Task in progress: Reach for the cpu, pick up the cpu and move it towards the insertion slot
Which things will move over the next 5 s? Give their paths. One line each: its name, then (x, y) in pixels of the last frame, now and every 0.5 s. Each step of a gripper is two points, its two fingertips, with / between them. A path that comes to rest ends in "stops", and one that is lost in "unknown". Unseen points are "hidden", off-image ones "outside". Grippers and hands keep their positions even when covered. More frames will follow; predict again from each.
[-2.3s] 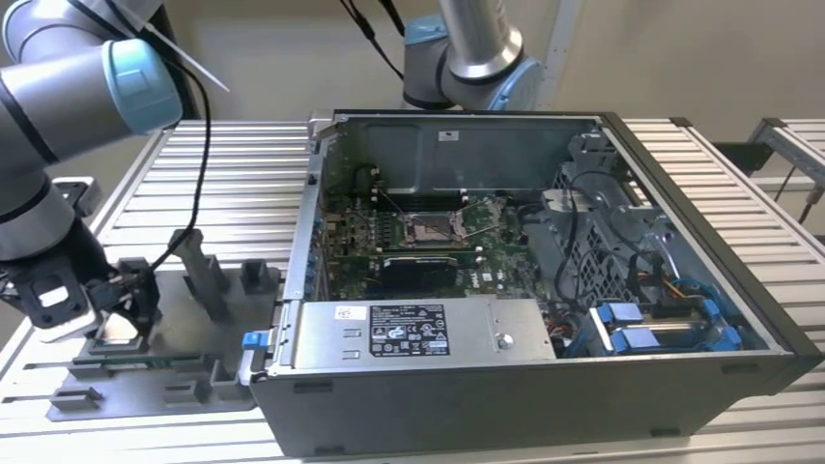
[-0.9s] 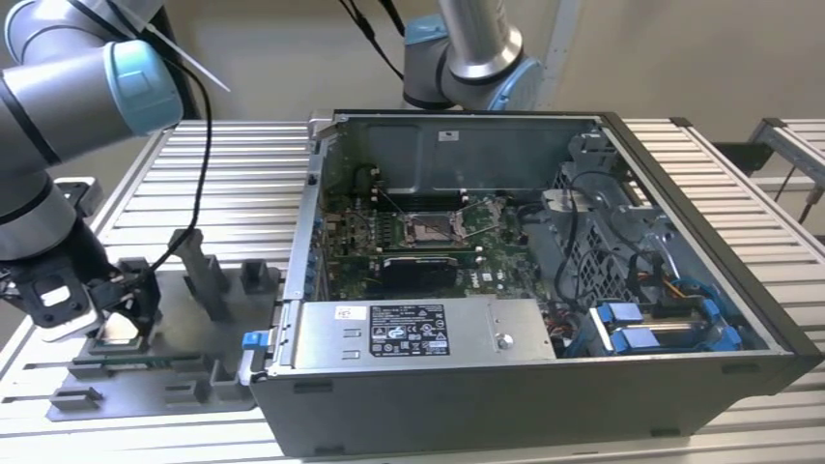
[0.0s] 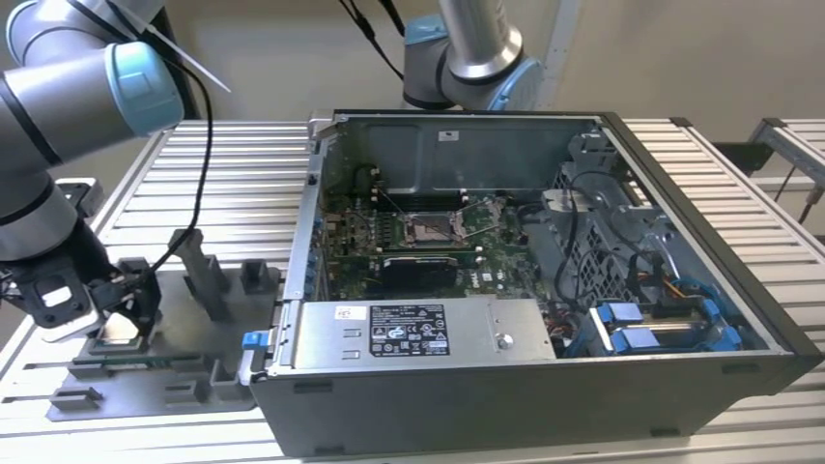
gripper: (152, 321)/(76, 325) (152, 320)/(76, 325) (153, 319)/(77, 324) (153, 319)/(77, 324) (153, 319)/(77, 324) (120, 327)/(120, 327) (120, 327)/(120, 327) (120, 326)/(120, 326) (117, 322)/(117, 322) (115, 319)/(115, 319) (113, 316)/(113, 316)

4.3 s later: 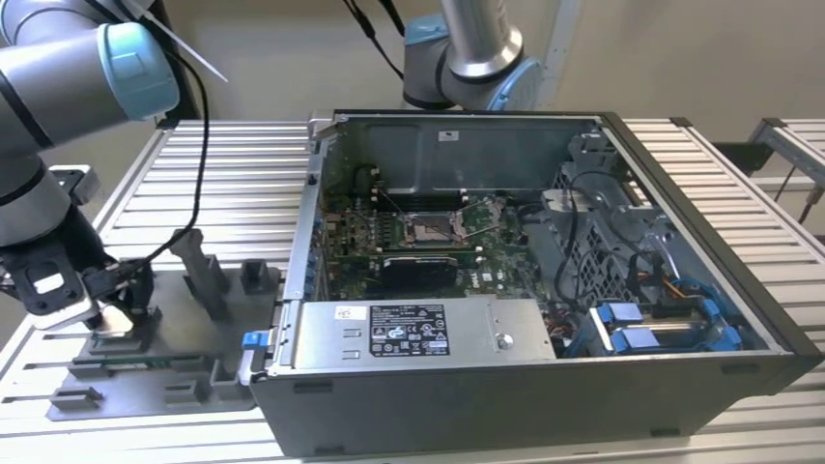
square silver CPU: (115, 320) (112, 317) (110, 314) (108, 311) (106, 308) (103, 305) (101, 303) (99, 302) (98, 301) stops
gripper: (115, 320)/(115, 320) (113, 317)/(113, 317) (112, 315)/(112, 315) (109, 312)/(109, 312) (107, 308)/(107, 308) (105, 305)/(105, 305) (103, 303)/(103, 303) (102, 302)/(102, 302) (101, 300)/(101, 300) stops

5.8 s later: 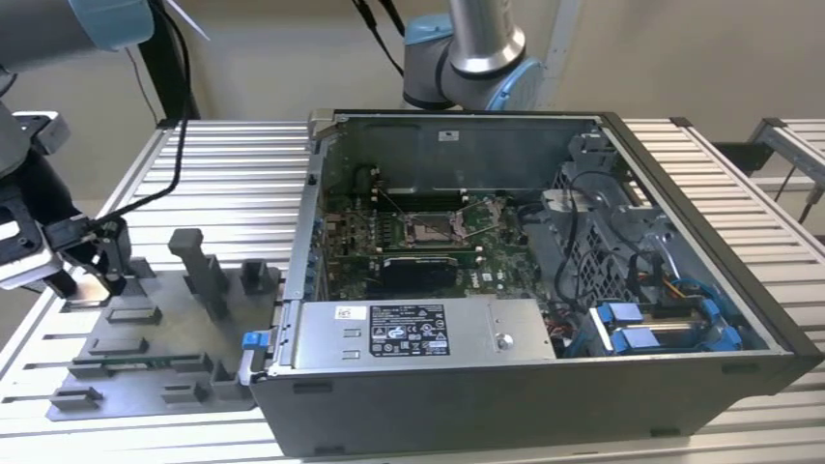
square silver CPU: (89, 287) (84, 282) (80, 277) (75, 272) (71, 267) (67, 263) (64, 259) (61, 255) (55, 250) (51, 244) (48, 240)
gripper: (92, 288)/(92, 288) (89, 283)/(89, 283) (84, 278)/(84, 278) (80, 272)/(80, 272) (77, 267)/(77, 267) (73, 262)/(73, 262) (70, 258)/(70, 258) (67, 253)/(67, 253) (63, 248)/(63, 248) (60, 244)/(60, 244) (57, 240)/(57, 240)

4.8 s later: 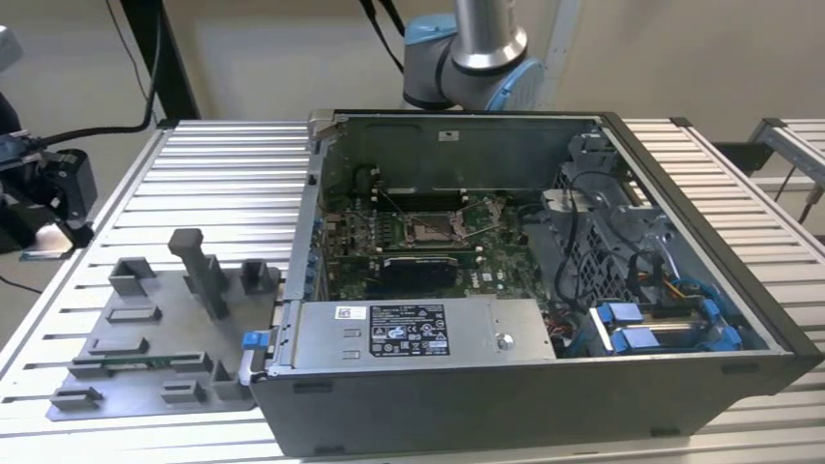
square silver CPU: (49, 241) (46, 238) (41, 234) (37, 231) (34, 225) (30, 220) (26, 215) (22, 210) (17, 203) (12, 196) (8, 190)
gripper: (58, 241)/(58, 241) (55, 237)/(55, 237) (52, 233)/(52, 233) (49, 230)/(49, 230) (47, 226)/(47, 226) (43, 221)/(43, 221) (38, 215)/(38, 215) (34, 209)/(34, 209) (30, 203)/(30, 203) (25, 197)/(25, 197) (20, 190)/(20, 190)

